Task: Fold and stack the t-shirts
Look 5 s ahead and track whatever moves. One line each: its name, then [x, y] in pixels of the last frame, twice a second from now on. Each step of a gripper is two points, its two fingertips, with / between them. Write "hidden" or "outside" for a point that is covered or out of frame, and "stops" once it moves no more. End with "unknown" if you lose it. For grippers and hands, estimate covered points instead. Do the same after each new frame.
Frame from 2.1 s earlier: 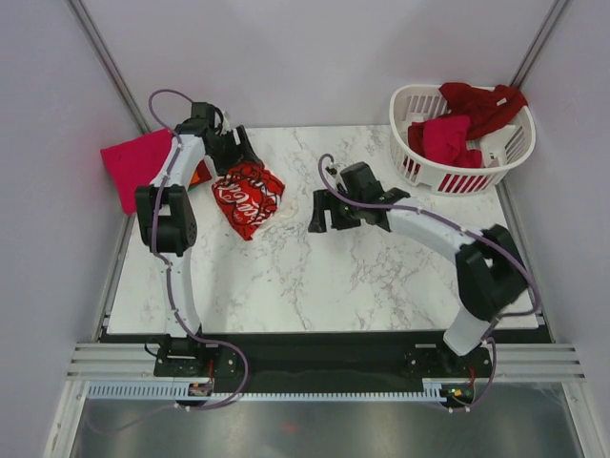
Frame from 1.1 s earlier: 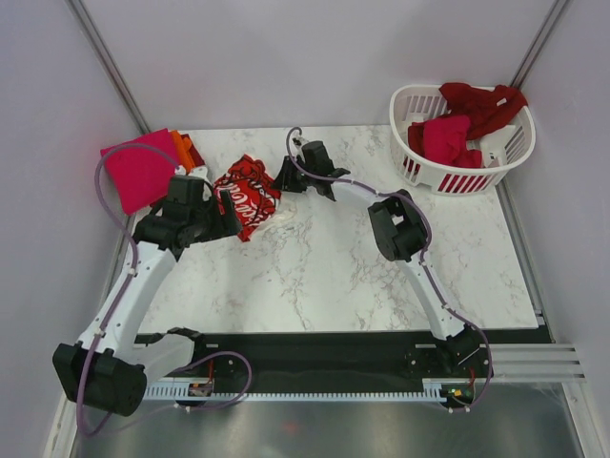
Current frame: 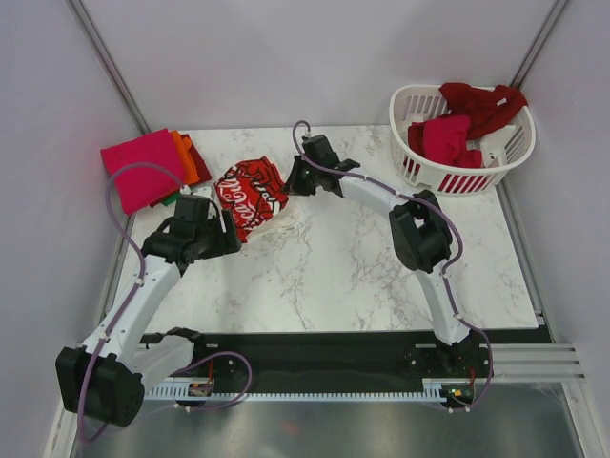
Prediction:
red Coca-Cola t-shirt: [253, 198] [261, 205] [267, 208] [272, 210] [288, 221] [298, 231] [299, 231] [304, 234] [329, 254] [330, 253] [341, 250]
robot's left gripper: [216, 249]/[239, 244] [217, 249]/[241, 245] [217, 250]/[241, 245] [217, 250]/[241, 246] [240, 193]/[262, 189] [258, 207]/[274, 204] [258, 223]/[270, 219] [263, 236]/[276, 229] [275, 237]/[293, 229] [307, 229]/[319, 227] [295, 263]/[307, 260]
robot's right gripper: [284, 192]/[284, 192] [291, 208]/[308, 214] [285, 205]/[299, 206] [274, 218]/[277, 220] [295, 236]/[303, 238] [293, 180]/[300, 182] [306, 198]/[311, 203] [307, 182]/[318, 188] [322, 188]/[336, 191] [339, 268]/[345, 270] [352, 244]/[370, 249]

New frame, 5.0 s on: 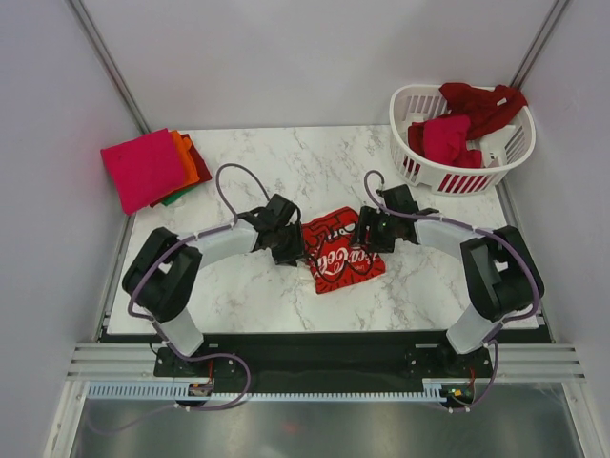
red Coca-Cola t-shirt: [341, 250] [345, 252] [349, 254] [348, 253] [345, 249] [301, 211] [238, 169] [186, 139] [162, 147] [152, 155] [147, 163]
robot's left gripper: [296, 263]/[308, 260] [283, 243]/[301, 239] [294, 256]/[314, 251] [302, 249]/[321, 241] [315, 238]/[315, 238] [273, 199]/[273, 199] [229, 144]/[229, 144] [167, 118]/[167, 118] [133, 120]/[133, 120] [112, 137]/[114, 135] [100, 164]/[114, 154]
robot's right gripper: [351, 245]/[369, 250] [352, 235]/[372, 236] [342, 255]/[353, 256] [339, 254]/[350, 255] [340, 254]/[351, 255] [358, 231]/[377, 231] [361, 240]/[381, 238] [359, 245]/[379, 243] [355, 252]/[375, 250] [353, 256]/[372, 254] [351, 258]/[370, 256]

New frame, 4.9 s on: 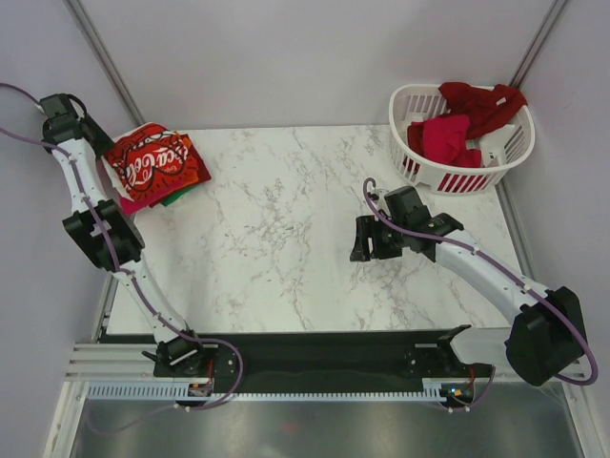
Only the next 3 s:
robot's left gripper: [104, 160]/[114, 152] [101, 176]/[124, 157] [86, 179]/[108, 153] [150, 159]/[180, 141] [229, 210]/[260, 211] [191, 220]/[226, 226] [206, 227]/[236, 229]
robot's right gripper: [351, 258]/[370, 256] [350, 259]/[369, 256] [349, 259]/[368, 256] [349, 259]/[368, 256] [349, 259]/[369, 254] [368, 246]/[394, 243] [396, 247]/[425, 248]

